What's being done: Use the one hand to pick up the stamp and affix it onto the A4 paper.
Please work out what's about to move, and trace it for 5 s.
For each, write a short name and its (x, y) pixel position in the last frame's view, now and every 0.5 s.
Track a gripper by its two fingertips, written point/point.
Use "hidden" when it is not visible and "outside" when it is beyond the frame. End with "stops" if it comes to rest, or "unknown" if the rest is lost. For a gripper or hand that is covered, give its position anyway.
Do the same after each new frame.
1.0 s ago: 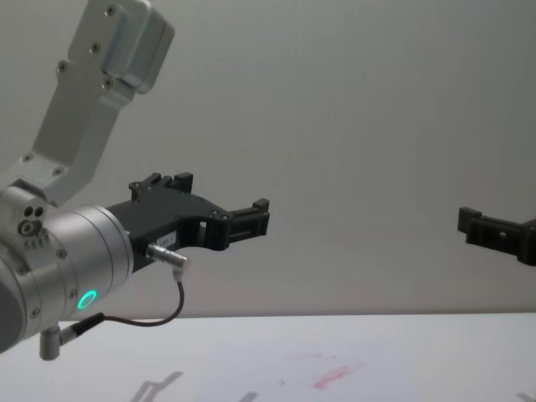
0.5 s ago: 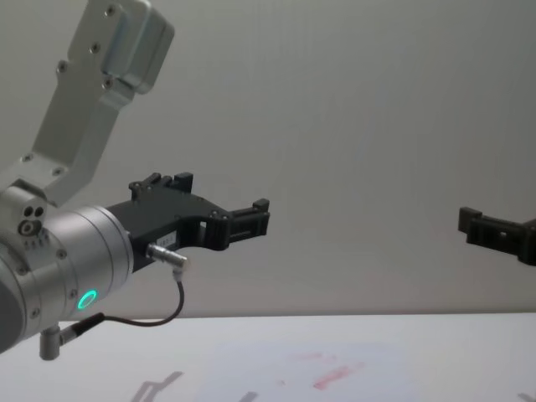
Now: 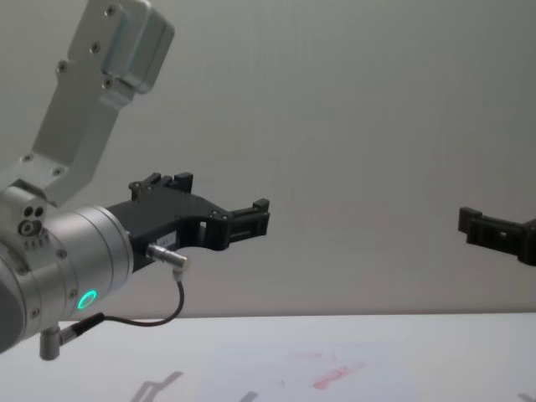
wooden block stamp: hidden hidden hidden hidden hidden hidden hidden hidden (534, 393) (480, 379) (426, 365)
right gripper: (465, 219)/(534, 201) (500, 233)/(534, 219) (527, 274)/(534, 262) outside outside outside outside outside outside outside outside

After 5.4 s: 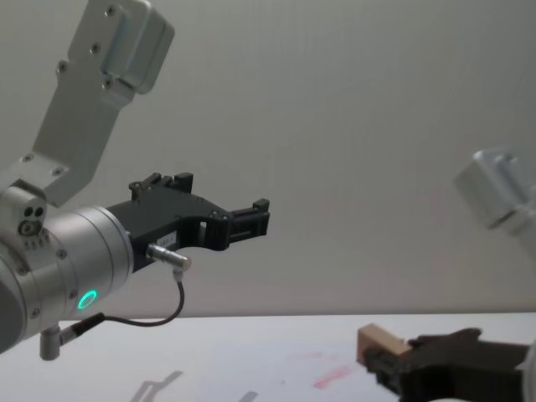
wooden block stamp: (383, 353) (356, 393) (362, 400) (357, 356) (372, 311) (463, 277) (528, 301) hidden hidden hidden hidden
right gripper: (368, 359)/(389, 351) (343, 400)/(363, 392) outside outside (358, 314)/(379, 307) (453, 282)/(472, 275) (521, 308)/(534, 301) outside outside outside outside

